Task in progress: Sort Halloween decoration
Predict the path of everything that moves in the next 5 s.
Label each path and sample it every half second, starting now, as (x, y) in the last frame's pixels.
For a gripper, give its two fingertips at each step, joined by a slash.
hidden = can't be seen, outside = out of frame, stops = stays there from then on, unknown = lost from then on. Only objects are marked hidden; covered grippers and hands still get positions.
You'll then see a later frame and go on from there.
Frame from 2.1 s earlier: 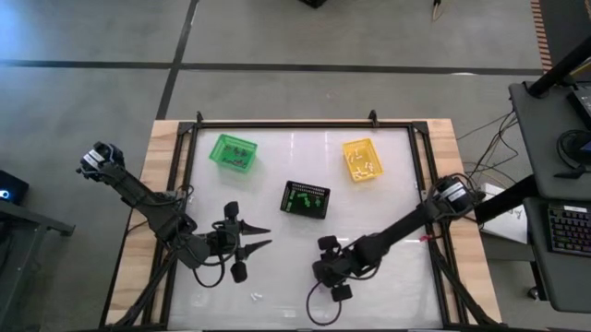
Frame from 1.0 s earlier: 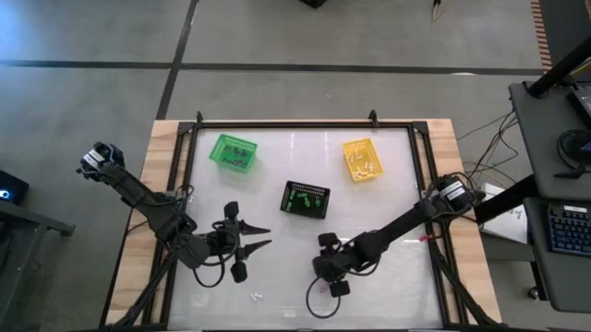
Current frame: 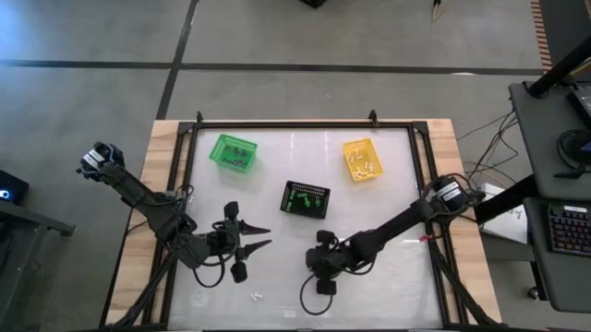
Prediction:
robot's left gripper: (270, 232)/(271, 240) (270, 232)/(271, 240) (270, 232)/(271, 240) (270, 232)/(271, 240) (270, 230)/(271, 238) (270, 228)/(271, 236) (270, 228)/(271, 235) (269, 251)/(269, 258) (257, 281)/(255, 288) (249, 291)/(247, 297) (250, 290)/(248, 296)
robot's right gripper: (310, 269)/(310, 262) (309, 268)/(309, 266) (309, 263)/(309, 263) (323, 215)/(323, 215) (356, 159)/(356, 159) (362, 153)/(362, 152) (359, 152)/(364, 149) (352, 162)/(356, 158) (345, 193)/(348, 188) (344, 198)/(346, 193) (343, 198)/(346, 193)

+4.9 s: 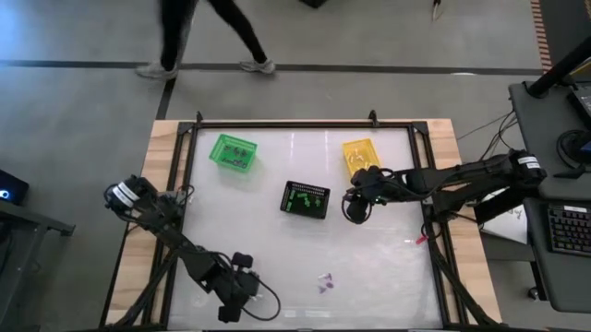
small white bone decoration: (253, 297) hidden hidden hidden hidden hidden hidden hidden hidden (281, 265) (287, 246)
robot's left gripper: (250, 291)/(248, 298) (250, 291)/(249, 297) (252, 292)/(251, 298) (253, 292)/(252, 297) (252, 293)/(250, 298) (253, 293)/(251, 298) (253, 294)/(251, 299) (248, 294)/(248, 294) (257, 285)/(257, 285) (288, 273)/(288, 273) (286, 246)/(286, 246)
robot's right gripper: (344, 198)/(346, 193) (343, 198)/(346, 193) (343, 198)/(346, 193) (343, 198)/(346, 193) (343, 198)/(346, 193) (343, 198)/(346, 193) (344, 198)/(346, 193) (343, 198)/(346, 193) (335, 204)/(337, 199) (309, 226)/(309, 219) (300, 240)/(298, 232)

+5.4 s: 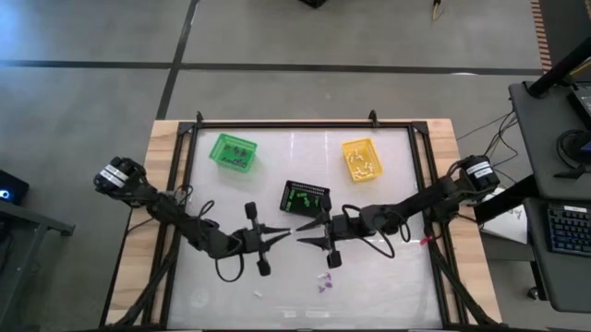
small white bone decoration: (291, 231) (294, 232) (303, 233) (300, 232) (297, 229) hidden hidden hidden (357, 166) stops
robot's left gripper: (290, 232)/(290, 232) (294, 232)/(294, 232) (303, 234)/(303, 234) (303, 234)/(303, 234) (301, 229)/(304, 238) (293, 217)/(298, 227) (304, 234)/(305, 242) (303, 234)/(305, 242) (296, 227)/(297, 236) (286, 218)/(288, 227) (275, 207)/(277, 215)
robot's right gripper: (297, 238)/(296, 230) (296, 235)/(295, 227) (295, 234)/(295, 226) (295, 231)/(295, 230) (295, 227)/(295, 227) (340, 163)/(340, 163) (359, 147)/(362, 146) (349, 157)/(356, 153) (337, 228)/(340, 222) (348, 253)/(351, 246) (339, 269)/(342, 262)

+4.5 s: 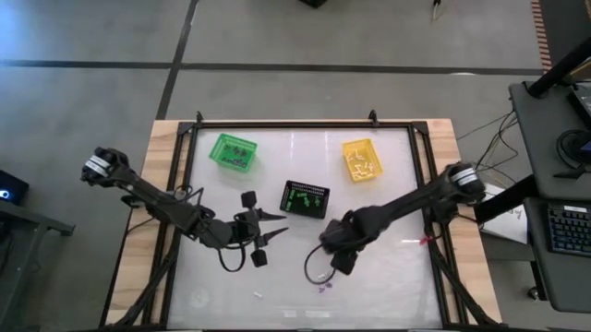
small purple decoration: (329, 277) hidden hidden hidden hidden hidden hidden hidden (241, 142) (235, 150) (233, 158)
robot's left gripper: (286, 218)/(288, 227) (275, 207)/(277, 215) (274, 207)/(276, 215) (274, 207)/(276, 216) (274, 207)/(276, 216) (271, 211)/(273, 220) (253, 222)/(254, 231) (240, 220)/(242, 229) (237, 213)/(240, 221) stops
robot's right gripper: (348, 253)/(351, 246) (339, 269)/(342, 262) (329, 279)/(334, 273) (328, 278)/(331, 274) (328, 275)/(328, 275) (330, 265)/(330, 265) (284, 198)/(284, 198) (256, 149)/(256, 149) (243, 141)/(243, 141) (240, 149)/(242, 145) (260, 165)/(262, 160)

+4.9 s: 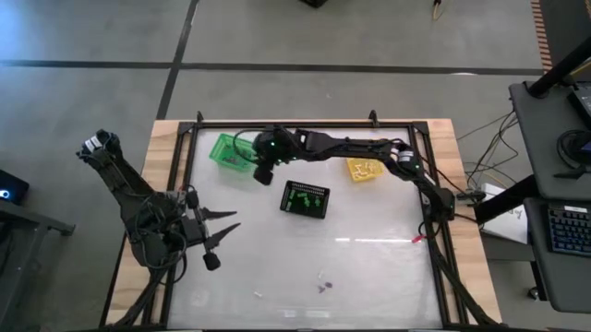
small white bone decoration: (258, 295) (258, 295) (258, 295) (258, 295) hidden hidden hidden hidden (279, 269) (292, 260) (296, 254)
robot's left gripper: (237, 213)/(240, 222) (247, 238)/(247, 248) (248, 272)/(245, 281) (258, 283)/(256, 291) (257, 290)/(255, 300) (259, 292)/(257, 301) (258, 292)/(256, 299) (258, 290)/(258, 290) (281, 270)/(281, 270) (294, 255)/(294, 255) (297, 253)/(297, 253)
robot's right gripper: (251, 159)/(253, 155) (300, 196)/(301, 190) (335, 226)/(336, 220) (339, 228)/(340, 222) (339, 228)/(340, 223) (338, 229)/(339, 223) (338, 229)/(338, 223) (337, 237)/(336, 231) (311, 258)/(309, 252) (300, 264)/(297, 256) (296, 258)/(294, 250)

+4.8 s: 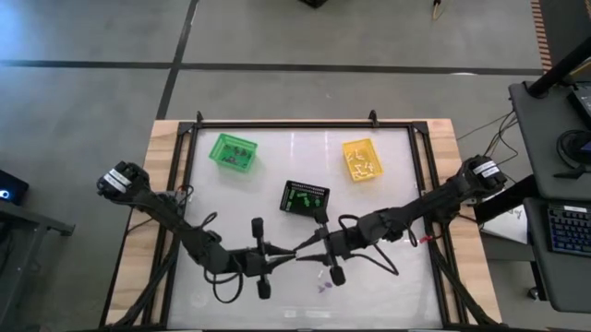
small white bone decoration: (296, 255) (296, 253) (296, 251) hidden hidden hidden (360, 163) stops
robot's left gripper: (297, 254)/(297, 254) (297, 252)/(297, 252) (297, 251)/(297, 252) (292, 233)/(295, 244) (291, 226)/(295, 237) (291, 227)/(295, 237) (296, 236)/(298, 246) (294, 243)/(295, 251) (290, 238)/(290, 247) stops
robot's right gripper: (296, 258)/(294, 251) (295, 255)/(294, 248) (294, 252)/(294, 251) (299, 227)/(299, 226) (365, 146)/(366, 146) (366, 144)/(372, 141) (352, 173)/(357, 170) (354, 249)/(355, 242) (333, 287)/(331, 279) stops

